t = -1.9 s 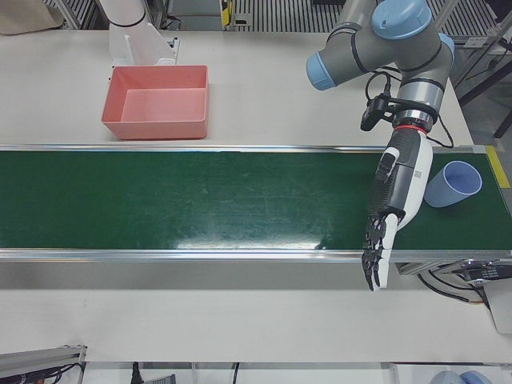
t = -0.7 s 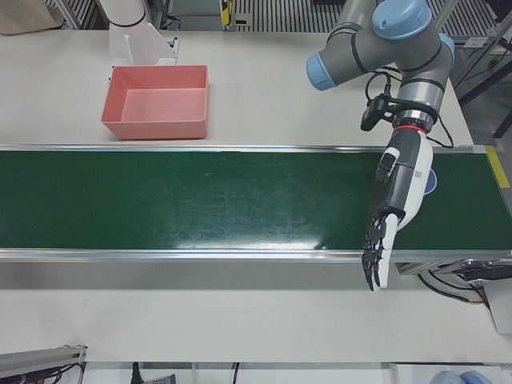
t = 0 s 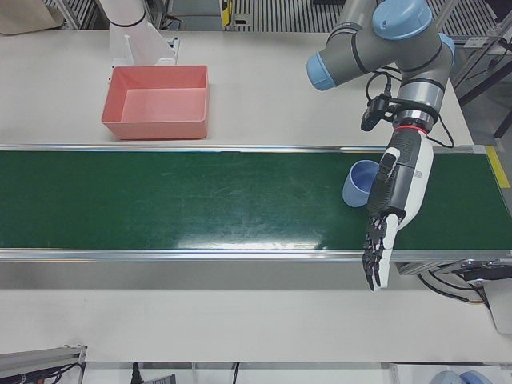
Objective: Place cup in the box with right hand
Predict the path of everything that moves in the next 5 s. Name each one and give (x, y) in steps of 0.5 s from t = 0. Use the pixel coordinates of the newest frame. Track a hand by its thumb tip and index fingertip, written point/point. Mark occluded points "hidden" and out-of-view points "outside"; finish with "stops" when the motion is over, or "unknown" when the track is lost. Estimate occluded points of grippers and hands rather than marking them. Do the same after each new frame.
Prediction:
blue plastic cup: (362, 183) (341, 183) (319, 182) (295, 182) (272, 182) (249, 182) (225, 182) (199, 182) (173, 182) (149, 182) (126, 182)

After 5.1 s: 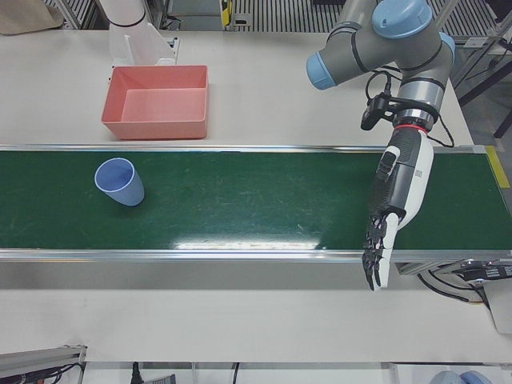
blue plastic cup: (120, 182) (97, 182) (75, 181) (55, 181) (35, 181) (20, 185) (5, 189) hidden hidden hidden hidden

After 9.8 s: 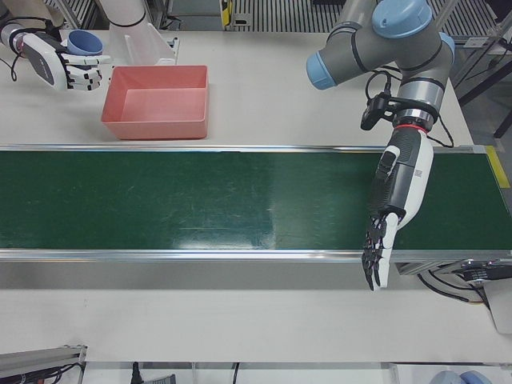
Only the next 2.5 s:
blue plastic cup: (86, 53) (109, 77) (133, 101) (138, 110) (136, 113) (136, 115)
left robot hand: (93, 42)/(110, 58) (99, 41)/(115, 63) (106, 39)/(120, 68) outside outside outside

